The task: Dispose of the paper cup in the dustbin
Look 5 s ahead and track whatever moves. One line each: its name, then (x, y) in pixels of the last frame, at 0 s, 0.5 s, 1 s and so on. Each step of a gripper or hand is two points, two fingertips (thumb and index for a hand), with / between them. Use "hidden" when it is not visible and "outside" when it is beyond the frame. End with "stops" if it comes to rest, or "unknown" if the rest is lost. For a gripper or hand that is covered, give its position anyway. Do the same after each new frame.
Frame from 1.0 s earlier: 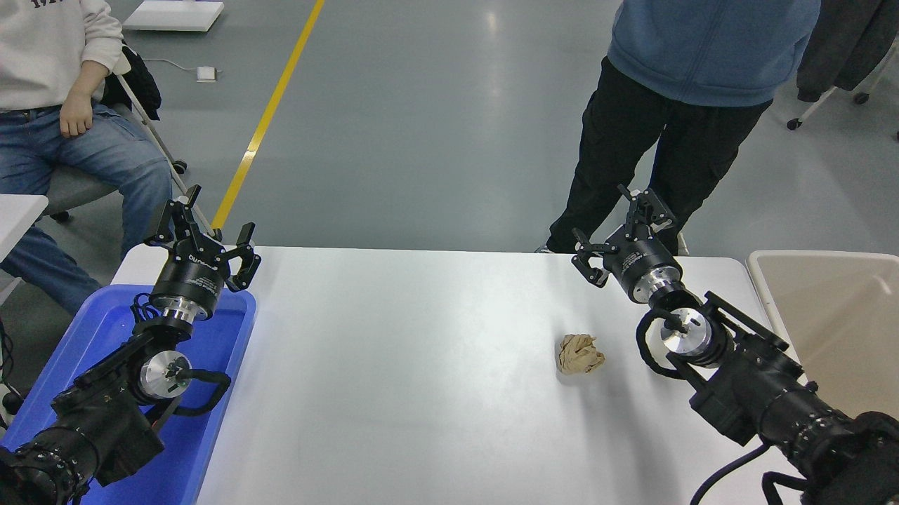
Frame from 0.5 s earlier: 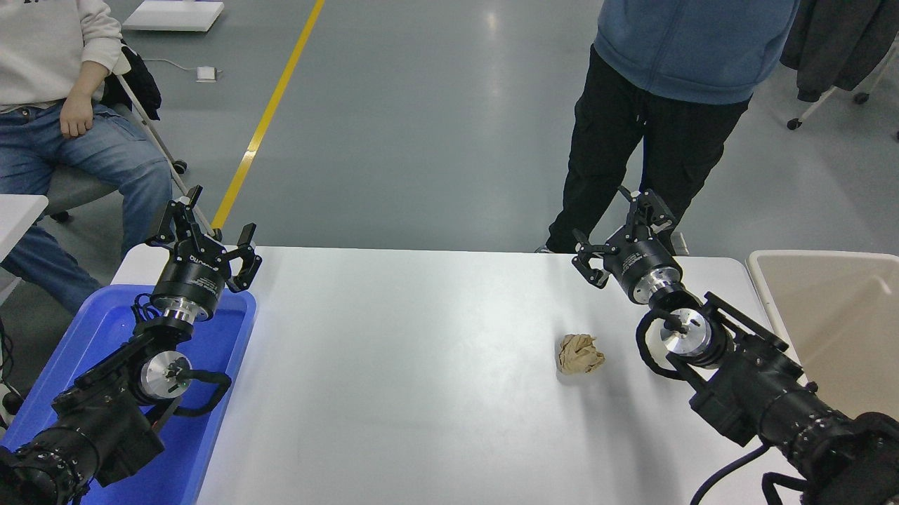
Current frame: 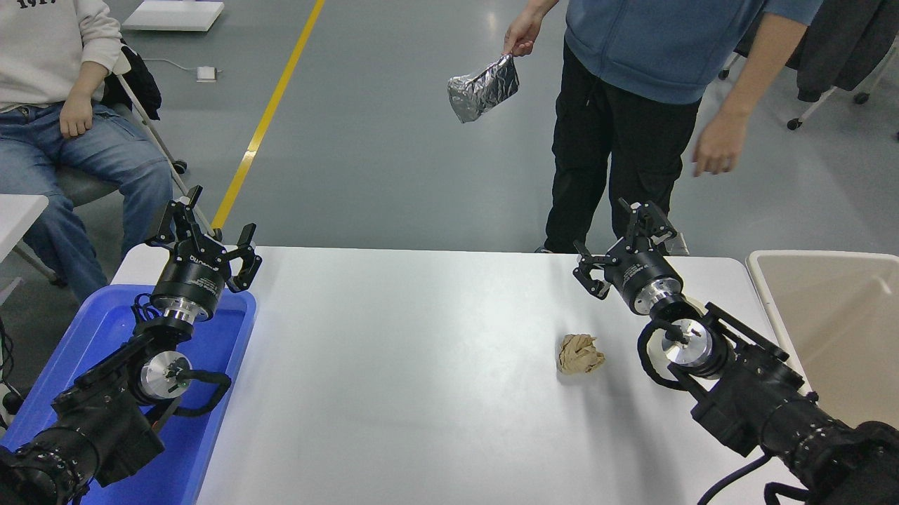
white paper cup: (681, 328) (681, 328) (681, 328) (681, 328) (681, 328) (681, 328) (681, 328) (681, 328) (679, 328) (670, 327) (665, 317)
aluminium foil tray: (483, 88) hidden (500, 24) (520, 34) hidden (567, 4) hidden (485, 49) (497, 59) (492, 76) hidden
right gripper: (575, 241)/(620, 199) (575, 245)/(617, 199) (608, 246)/(637, 194) (653, 259)/(661, 207) (709, 278)/(691, 239) (706, 280)/(702, 273) (687, 302)/(684, 294) (677, 312)/(675, 305) (670, 318)/(668, 312) (671, 326)/(669, 319) (684, 325)/(680, 320)
standing person's left hand (as seen in image): (514, 55)/(504, 55) outside outside outside outside outside outside (510, 8)/(492, 6) (517, 18)/(501, 18) (500, 38)/(486, 35) outside
standing person's right hand (as seen in image): (694, 159)/(697, 175) (575, 3)/(570, 9) (589, 14)/(582, 25) (598, 24)/(589, 36) (596, 26)/(588, 38) (598, 29)/(589, 40) (594, 26)/(586, 38) (593, 28)/(586, 39) (561, 21)/(555, 33) (544, 20)/(538, 31) (546, 22)/(542, 35)

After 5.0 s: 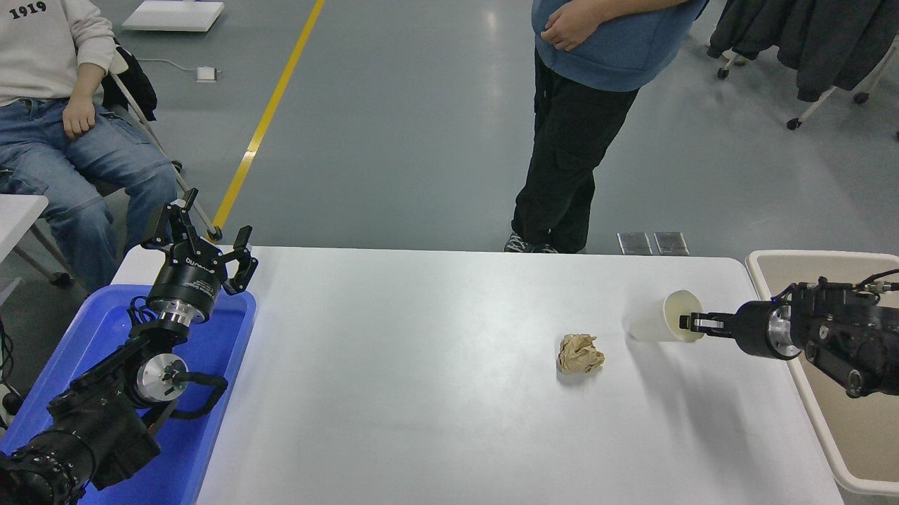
white paper cup: (664, 317) (678, 270) (729, 186) (846, 177) hidden hidden hidden hidden hidden hidden hidden
aluminium foil tray: hidden (521, 79) hidden (457, 107) (631, 52) (716, 36) (498, 94) (638, 71) (698, 90) (730, 104) (658, 57)
right gripper: (684, 325)/(680, 320) (695, 278)/(691, 273) (757, 195)/(749, 186) outside outside outside outside outside outside outside (782, 274)/(834, 229)
standing person's left hand (as seen in image): outside (532, 53)/(525, 49) outside (461, 81)/(457, 77) (610, 43)/(605, 42) (689, 23)/(680, 29) (503, 65)/(492, 63) (624, 35)/(595, 44) (678, 51)/(659, 61) (713, 66)/(709, 77) (652, 31)/(642, 37)
standing person's right hand (as seen in image): (546, 22)/(542, 35) (555, 27)/(549, 39) (548, 27)/(542, 41) (555, 42)/(549, 54) (550, 58)/(546, 69) (557, 81)/(552, 95) (619, 112)/(615, 127) (636, 103)/(634, 124) (711, 116)/(710, 138) (766, 120)/(771, 138) (683, 76)/(690, 90)

